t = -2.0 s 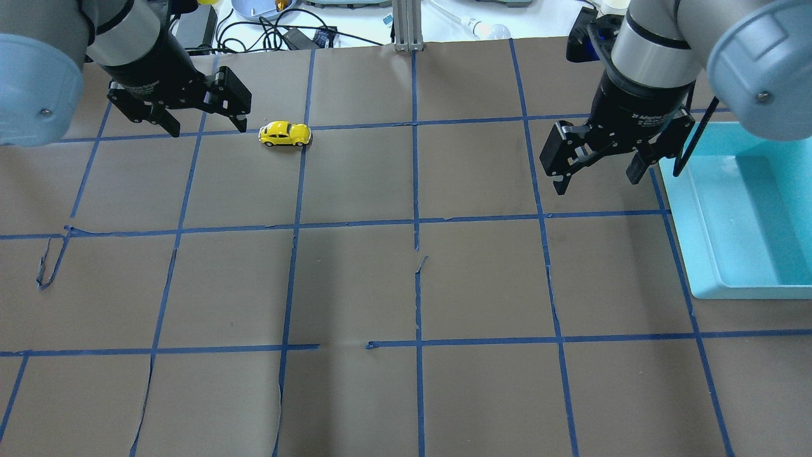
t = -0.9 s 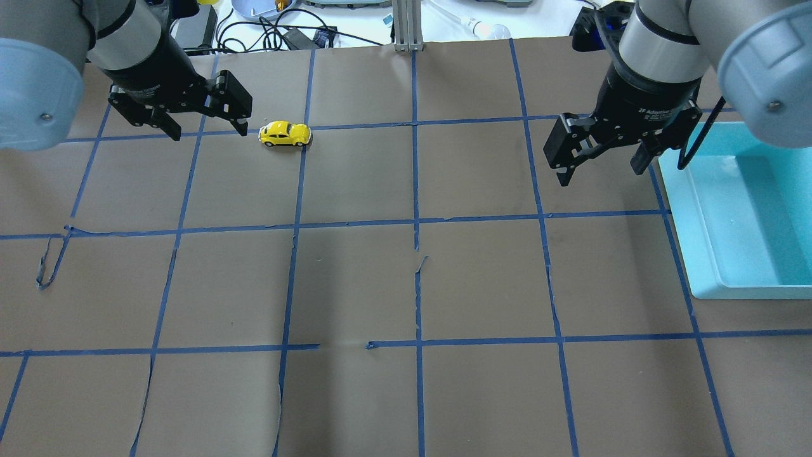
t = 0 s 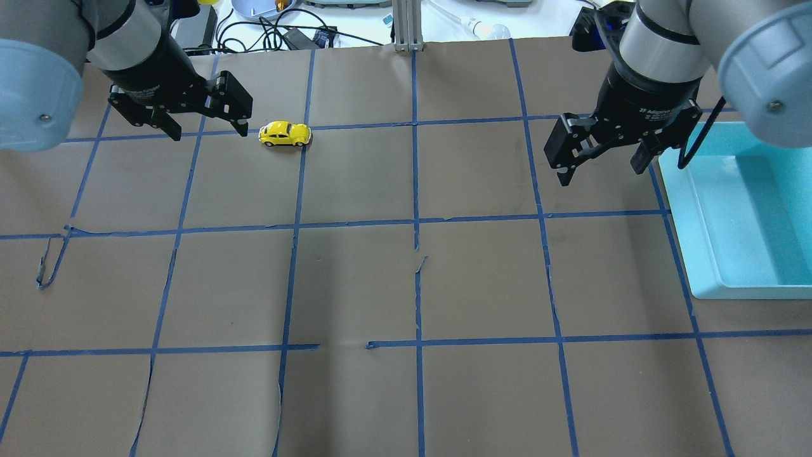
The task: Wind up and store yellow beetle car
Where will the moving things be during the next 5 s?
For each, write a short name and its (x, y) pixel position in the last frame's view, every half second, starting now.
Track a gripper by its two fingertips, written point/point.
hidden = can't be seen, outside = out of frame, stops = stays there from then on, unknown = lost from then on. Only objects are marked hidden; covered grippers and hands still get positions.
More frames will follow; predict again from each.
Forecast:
robot's left gripper: (182, 132)/(243, 128) (182, 132)/(243, 128) (181, 132)/(243, 128) (195, 137)/(252, 140) (238, 127)/(269, 154) (270, 109)/(273, 144) (280, 106)/(274, 139) (281, 107)/(277, 140) (283, 112)/(279, 142) (283, 121)/(281, 136) (283, 121)/(281, 136)

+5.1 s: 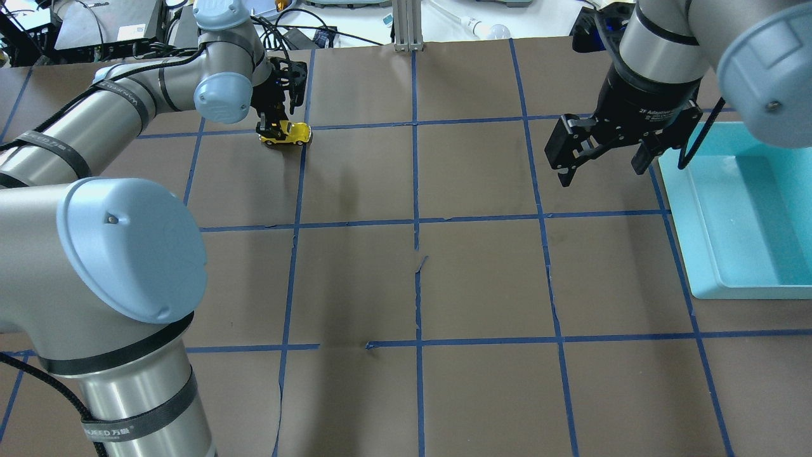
yellow beetle toy car: (285, 133) (284, 134) (275, 135) (262, 135) (246, 136) (228, 137) (222, 137) (244, 138) (315, 141) (440, 148) (556, 154)
robot's left gripper: (283, 121)/(281, 136) (282, 122)/(279, 137) (273, 121)/(270, 136) (260, 122)/(257, 137) (244, 123)/(240, 138) (224, 123)/(220, 138) (219, 123)/(215, 138) (217, 115)/(210, 139) (215, 105)/(205, 139) stops

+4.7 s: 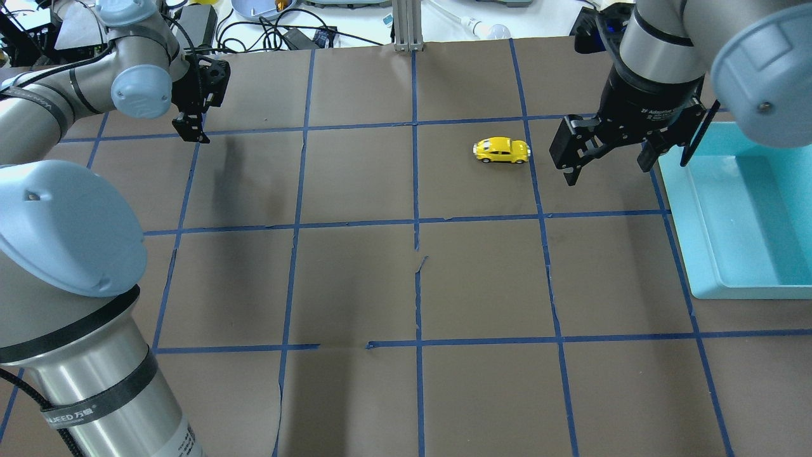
yellow beetle toy car: (501, 151) (598, 156) (619, 156) (628, 156) stops
robot's left gripper: (214, 104)/(205, 138) (214, 104)/(205, 138) (213, 102)/(203, 136) (204, 73)/(207, 110) (204, 48)/(231, 84) (194, 88)/(245, 106) (183, 132)/(243, 136) stops
robot's right gripper: (572, 179)/(639, 167) (572, 178)/(640, 166) (573, 177)/(641, 165) (586, 161)/(646, 144) (605, 153)/(644, 119) (644, 142)/(664, 101) (648, 141)/(660, 100) (640, 156)/(648, 118) (632, 167)/(639, 131) (628, 171)/(635, 135) (628, 168)/(632, 145)

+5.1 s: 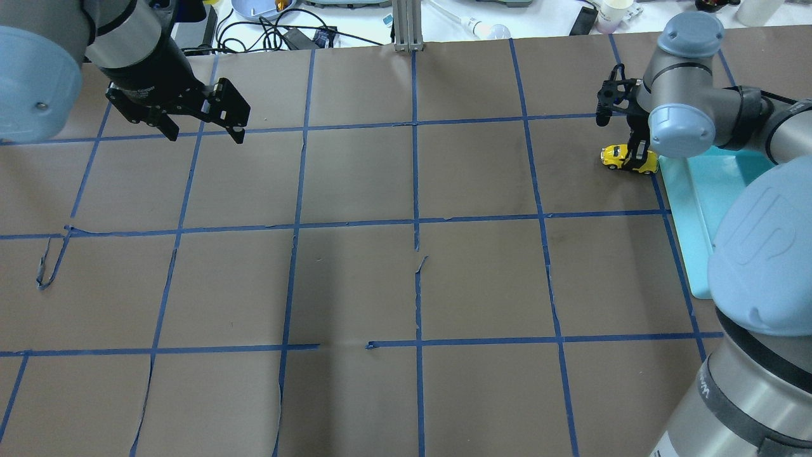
yellow beetle toy car: (629, 159) (629, 144) (643, 122) (697, 124) (743, 148) (755, 183) (749, 205) (741, 216) (738, 219) (736, 222) (733, 225)
robot's right gripper: (628, 164)/(632, 147) (623, 148)/(628, 130) (641, 129)/(646, 109) (697, 131)/(699, 108) (760, 154)/(757, 132) (760, 195)/(755, 175) (748, 216)/(744, 197) (742, 223)/(738, 204) (752, 218)/(745, 188) (790, 188)/(791, 143) (715, 170)/(751, 134)

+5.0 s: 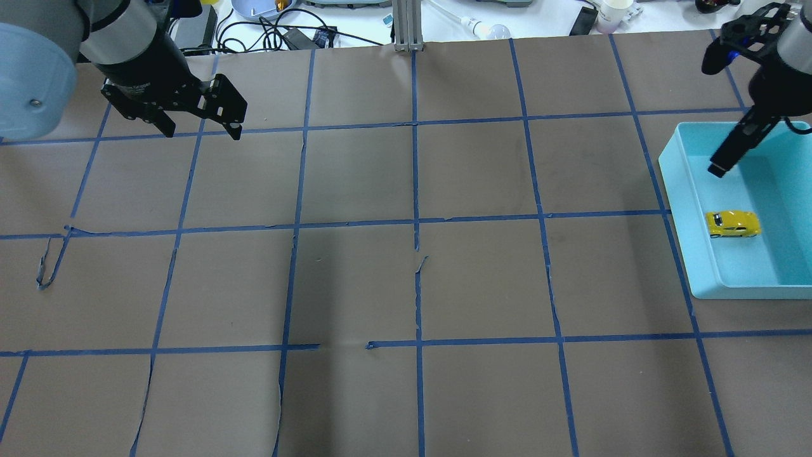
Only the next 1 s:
robot's right gripper: (715, 170)/(751, 134) (591, 154)/(649, 143) (561, 151)/(629, 146)

